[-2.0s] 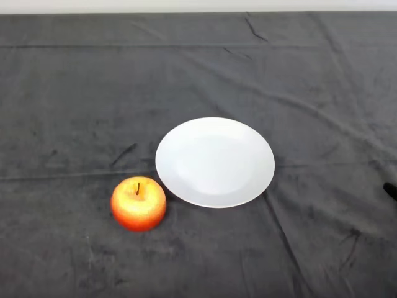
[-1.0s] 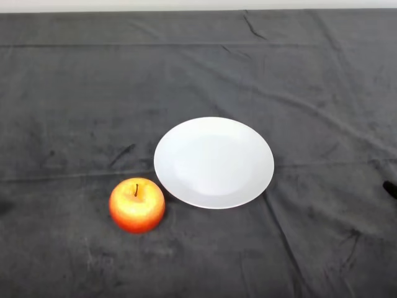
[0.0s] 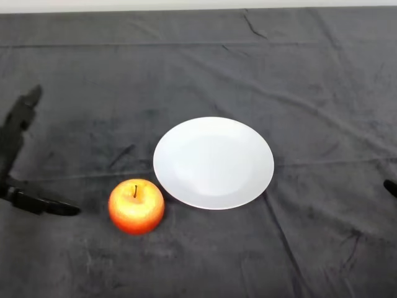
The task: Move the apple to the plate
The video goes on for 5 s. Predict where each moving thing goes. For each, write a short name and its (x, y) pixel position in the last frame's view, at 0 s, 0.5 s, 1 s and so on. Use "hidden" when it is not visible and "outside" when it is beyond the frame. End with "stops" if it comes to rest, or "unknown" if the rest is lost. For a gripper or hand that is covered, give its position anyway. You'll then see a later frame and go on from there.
red and yellow apple: (138, 205) (138, 205) (140, 204) (141, 191) (136, 183) (136, 165) (166, 129) (178, 161) (190, 160) (195, 158) (194, 157)
robot's left hand: (61, 160) (108, 183) (137, 194) (154, 198) (152, 186) (155, 172) (187, 140) (193, 168) (204, 170) (203, 148) (192, 142)

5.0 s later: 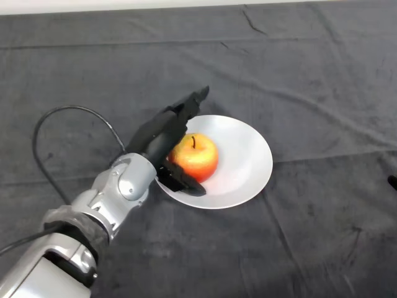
robot's left hand: (192, 142) (122, 103) (51, 83) outside outside outside outside outside outside outside outside

